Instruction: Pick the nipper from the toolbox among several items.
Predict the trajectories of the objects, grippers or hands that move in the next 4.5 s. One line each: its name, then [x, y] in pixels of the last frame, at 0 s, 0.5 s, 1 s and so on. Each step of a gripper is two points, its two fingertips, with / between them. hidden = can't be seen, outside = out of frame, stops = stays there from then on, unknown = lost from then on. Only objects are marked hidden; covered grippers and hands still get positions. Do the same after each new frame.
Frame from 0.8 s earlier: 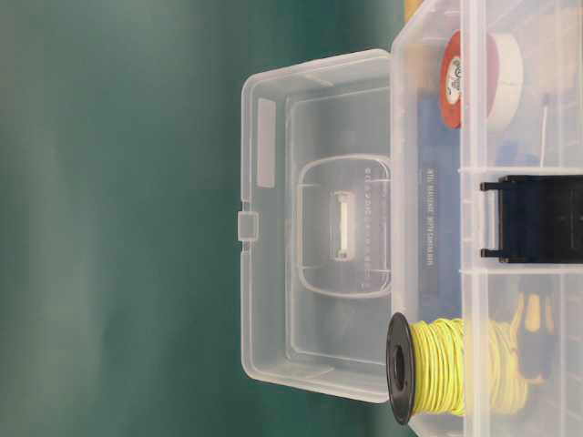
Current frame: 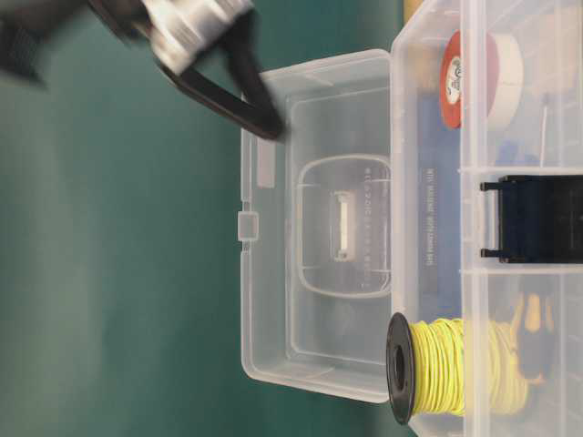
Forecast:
blue-handled nipper: [523, 220] [523, 220] [523, 220] [469, 211] [334, 172] [373, 155] hidden hidden hidden hidden
black robot gripper: [275, 137]/[281, 130] [355, 162]/[360, 153] [435, 186]/[438, 175] [449, 198]/[450, 183] [323, 167]/[320, 143] [359, 157]/[355, 126] outside outside [349, 109]/[384, 58] outside

